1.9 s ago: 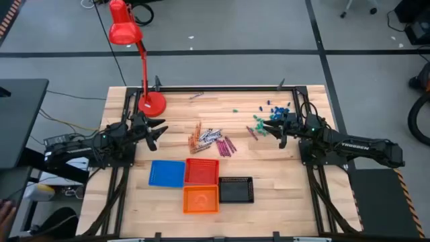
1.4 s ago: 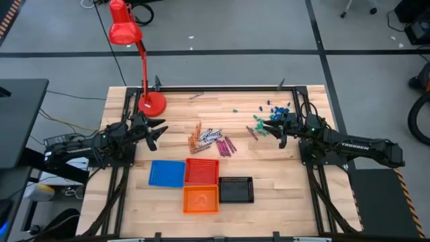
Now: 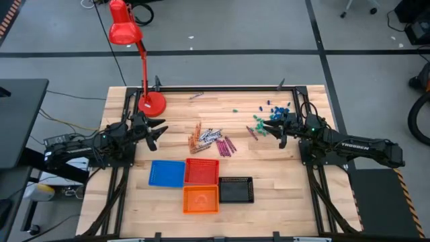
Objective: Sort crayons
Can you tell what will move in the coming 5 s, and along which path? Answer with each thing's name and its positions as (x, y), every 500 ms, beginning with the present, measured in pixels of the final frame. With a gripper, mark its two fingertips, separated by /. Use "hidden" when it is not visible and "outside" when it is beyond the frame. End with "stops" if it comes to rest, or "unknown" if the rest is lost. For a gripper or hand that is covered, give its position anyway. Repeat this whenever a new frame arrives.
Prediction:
robot's left gripper: (166, 121)/(168, 127) (166, 121)/(168, 127) (166, 121)/(168, 127) (166, 121)/(168, 127) (162, 115)/(164, 122) (156, 109)/(157, 116) (155, 108)/(157, 114) (154, 104)/(156, 111) (180, 106)/(184, 113) (189, 112)/(193, 118) (190, 115)/(193, 121)
robot's right gripper: (263, 127)/(263, 123) (263, 127)/(263, 123) (263, 127)/(263, 123) (263, 127)/(263, 123) (263, 127)/(263, 123) (263, 127)/(263, 123) (264, 124)/(264, 119) (275, 107)/(276, 103) (252, 104)/(254, 100) (237, 113)/(239, 109) (249, 130)/(252, 126)

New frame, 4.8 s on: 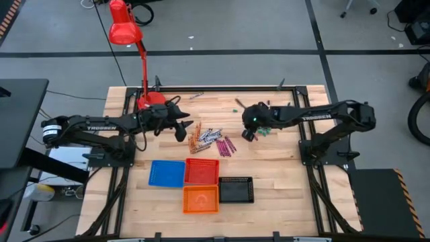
pink crayon: (252, 133) hidden hidden hidden hidden hidden (214, 153) hidden hidden hidden (203, 171)
robot's right gripper: (244, 124)/(246, 120) (253, 136)/(256, 133) (253, 137)/(256, 134) (253, 140)/(255, 137) (254, 141)/(254, 141) (246, 145)/(247, 144) (221, 156)/(221, 155) (209, 166)/(209, 165) (206, 172)/(206, 171) (207, 170)/(207, 167) (219, 148)/(220, 145)

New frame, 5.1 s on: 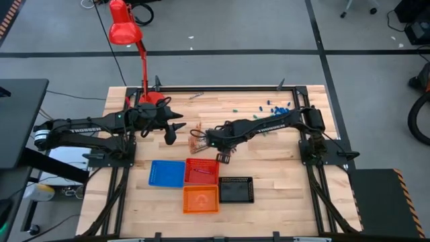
pink crayon: (231, 143) (231, 143) hidden hidden hidden hidden hidden hidden (198, 143) (199, 142) (201, 142)
robot's left gripper: (183, 116)/(186, 123) (183, 116)/(186, 123) (183, 116)/(186, 123) (183, 116)/(186, 124) (183, 116)/(186, 124) (183, 116)/(186, 124) (184, 118)/(186, 126) (196, 134)/(195, 142) (207, 139)/(206, 148) (211, 140)/(210, 148) (211, 142)/(211, 143)
robot's right gripper: (222, 147)/(223, 143) (230, 141)/(231, 138) (231, 144)/(232, 141) (232, 145)/(234, 142) (234, 145)/(235, 144) (230, 145)/(231, 144) (215, 150)/(216, 149) (203, 146)/(203, 145) (202, 144)/(202, 143) stops

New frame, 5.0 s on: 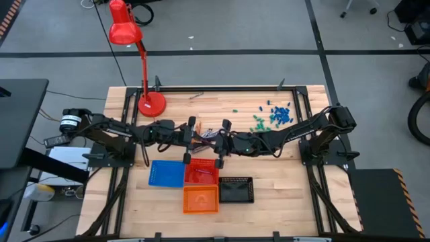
pink crayon: (201, 142) (208, 143) hidden hidden hidden (203, 180) stops
robot's left gripper: (211, 142)/(211, 143) (210, 143)/(210, 144) (206, 156)/(205, 158) (202, 169)/(202, 171) (199, 172)/(199, 174) (202, 167)/(202, 173) (210, 147)/(209, 154) (214, 150)/(213, 157) (202, 138)/(202, 144) stops
robot's right gripper: (202, 142)/(203, 140) (211, 146)/(212, 138) (227, 148)/(229, 141) (227, 146)/(230, 139) (227, 142)/(229, 135) (231, 142)/(233, 135) (230, 144)/(233, 138) (229, 147)/(232, 141) (230, 149)/(233, 144) (232, 148)/(233, 146) (233, 146)/(233, 145)

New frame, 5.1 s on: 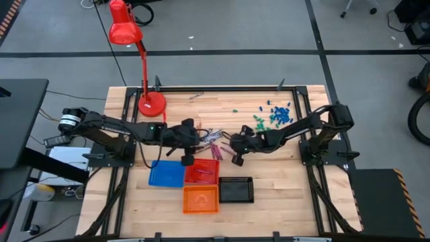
pink crayon: (229, 145) (220, 148) (217, 149) (215, 150) (215, 150) (214, 150) hidden hidden (204, 167) stops
robot's left gripper: (204, 141)/(204, 147) (211, 143)/(211, 152) (214, 144)/(214, 153) (214, 145)/(214, 153) (214, 149)/(213, 150) (210, 148)/(210, 150) (198, 160)/(197, 162) (201, 168)/(201, 170) (203, 165)/(202, 171) (200, 141)/(201, 147) (195, 129)/(198, 133)
robot's right gripper: (230, 146)/(230, 145) (222, 150)/(222, 149) (219, 153)/(219, 152) (218, 151)/(218, 151) (218, 152)/(218, 151) (220, 153)/(220, 148) (229, 145)/(231, 140) stops

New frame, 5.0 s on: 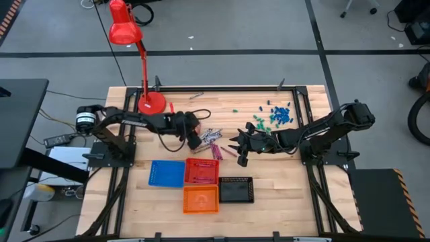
pink crayon: (228, 151) (228, 151) (228, 151) (228, 151) (228, 151) (228, 152) (228, 151) (226, 148) (223, 143) (225, 147) (225, 149)
robot's left gripper: (195, 129)/(198, 133) (205, 130)/(207, 135) (205, 130)/(207, 135) (205, 130)/(207, 135) (204, 130)/(206, 135) (205, 133)/(206, 138) (207, 137)/(207, 143) (209, 137)/(210, 143) (214, 140)/(214, 146) (224, 145)/(224, 151) (227, 144)/(226, 151)
robot's right gripper: (228, 145)/(230, 140) (231, 150)/(232, 145) (231, 153)/(232, 148) (230, 154)/(231, 149) (230, 155)/(231, 151) (232, 153)/(232, 152) (232, 152)/(232, 151) (230, 149)/(230, 149) (226, 145)/(226, 144) (227, 148)/(227, 147) (228, 149)/(228, 148)

